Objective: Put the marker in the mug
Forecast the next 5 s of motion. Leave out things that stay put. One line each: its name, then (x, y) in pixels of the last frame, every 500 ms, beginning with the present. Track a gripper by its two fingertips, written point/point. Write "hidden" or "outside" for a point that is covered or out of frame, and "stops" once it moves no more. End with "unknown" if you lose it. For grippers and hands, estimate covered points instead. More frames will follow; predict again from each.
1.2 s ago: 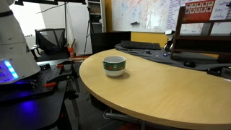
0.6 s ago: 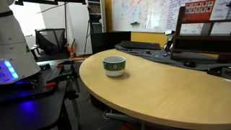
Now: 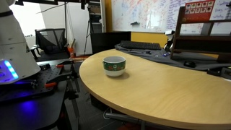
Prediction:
gripper: (88, 4)/(84, 9) (107, 21)/(98, 21) (112, 26)/(104, 26) (113, 30)/(105, 29) (121, 47)/(111, 45) (119, 50)/(110, 48) (119, 50)/(110, 48) (116, 56)/(107, 55) (114, 58)/(107, 57) (114, 60)/(112, 60) (115, 60)/(114, 59)

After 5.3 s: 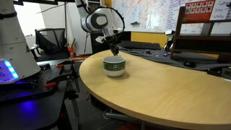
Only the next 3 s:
marker with blue cap: hidden (120, 55) (121, 52) (120, 46) (118, 45) (116, 44) (114, 44)
gripper: (117, 58)/(116, 57) (122, 55)/(122, 54) (124, 51)/(124, 51) (124, 44)/(125, 44) (123, 39)/(124, 39) (118, 39)/(120, 40) (118, 44)/(120, 44)

